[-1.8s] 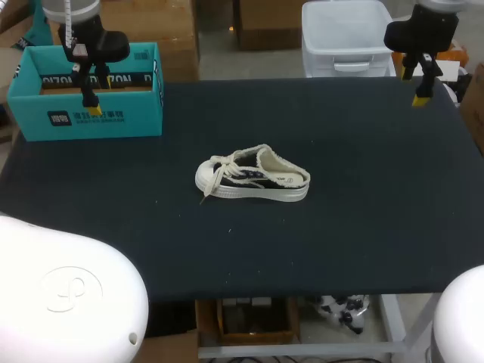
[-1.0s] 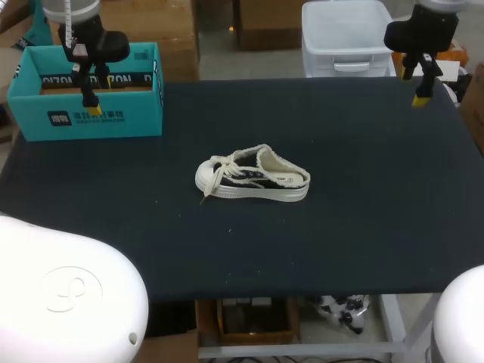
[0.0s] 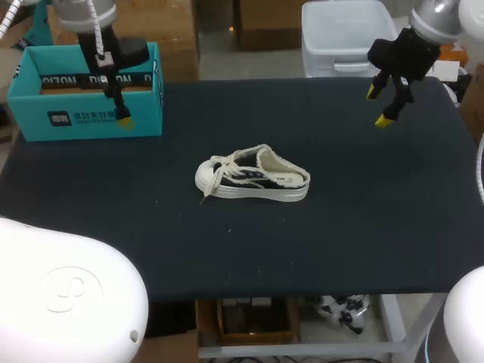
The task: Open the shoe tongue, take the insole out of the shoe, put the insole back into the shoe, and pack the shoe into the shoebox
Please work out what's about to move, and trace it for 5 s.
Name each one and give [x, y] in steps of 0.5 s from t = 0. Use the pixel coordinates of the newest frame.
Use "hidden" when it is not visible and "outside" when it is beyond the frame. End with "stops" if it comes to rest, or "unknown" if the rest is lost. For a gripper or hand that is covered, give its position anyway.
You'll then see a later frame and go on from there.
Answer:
robot's left gripper: [124, 110] [125, 114] [148, 126] [169, 134] [182, 141] [193, 146] [198, 148] [211, 151] [233, 153] [251, 155] [255, 155]
robot's right gripper: [375, 109] [372, 117] [348, 135] [327, 161] [312, 174] [300, 181] [296, 183] stops

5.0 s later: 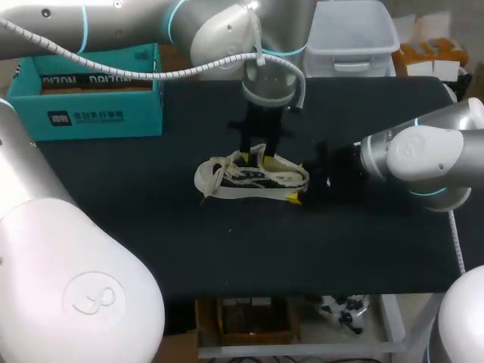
robot's left gripper: [255, 155] [252, 152] [223, 144] [212, 147] [220, 144] [233, 134] [238, 137] [256, 146] [258, 156] [256, 179] [255, 185]

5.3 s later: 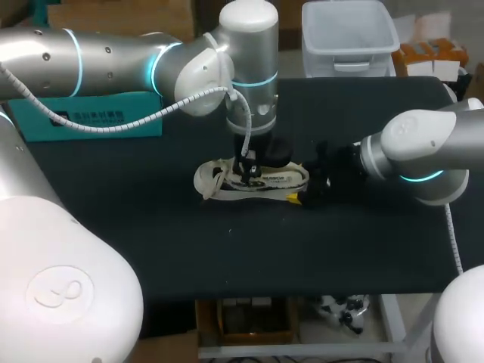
robot's left gripper: [255, 186] [255, 185] [257, 181] [260, 175] [263, 172] [271, 160] [272, 158] [269, 164] [262, 175] [259, 184] [262, 185]

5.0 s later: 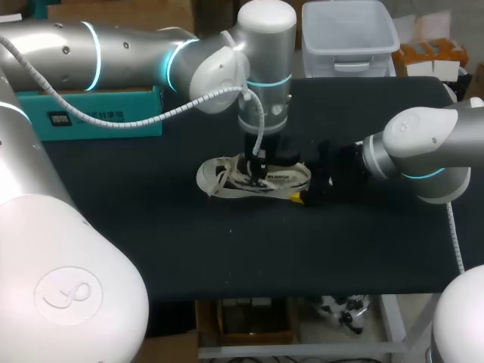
blue and white insole: [256, 179] [256, 178] [256, 178] [256, 178] [257, 177] [258, 175] [259, 172] [262, 169] [265, 163] [256, 153] [233, 140]
robot's left gripper: [262, 185] [265, 180] [265, 177] [264, 178] [264, 172] [266, 170] [270, 163] [275, 160] [270, 156] [270, 135] [265, 118]
robot's right gripper: [298, 184] [298, 183] [298, 183] [297, 183] [297, 183] [298, 182] [298, 182] [298, 183] [297, 183] [297, 183] [310, 182]

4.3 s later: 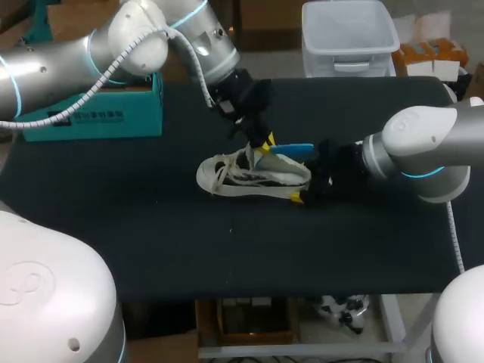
black and white canvas shoe: [253, 174] [254, 173] [255, 173] [256, 172] [256, 172] [256, 172] [256, 174] [253, 178] [247, 187] [245, 194] [256, 197]
blue and white insole: [265, 158] [242, 145] [220, 132] [197, 119] [172, 128] [154, 136] [152, 141] [169, 131] [192, 118] [207, 111] [207, 112]
robot's left gripper: [269, 145] [268, 123] [244, 107] [191, 106] [159, 115] [148, 124] [145, 129] [166, 119] [190, 101] [204, 97] [204, 100]
robot's right gripper: [297, 183] [302, 183] [317, 166] [305, 133] [281, 139] [265, 149] [266, 153] [265, 153] [257, 168] [259, 178] [274, 176]

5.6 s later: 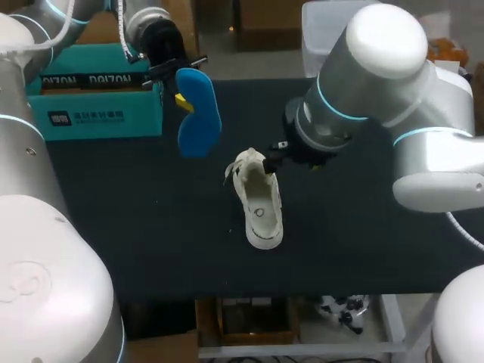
blue and white insole: [200, 113] [200, 113] [202, 130] [205, 129] [215, 130] [223, 135] [230, 146] [240, 166] [249, 183] [253, 194] [256, 200]
robot's left gripper: [195, 100] [195, 99] [195, 117] [199, 116] [210, 118] [218, 122] [223, 134] [236, 155] [243, 172] [249, 184] [250, 187]
robot's right gripper: [293, 167] [298, 167] [315, 168] [320, 166] [320, 171] [323, 174] [314, 174] [297, 189] [286, 198] [278, 204] [275, 204]

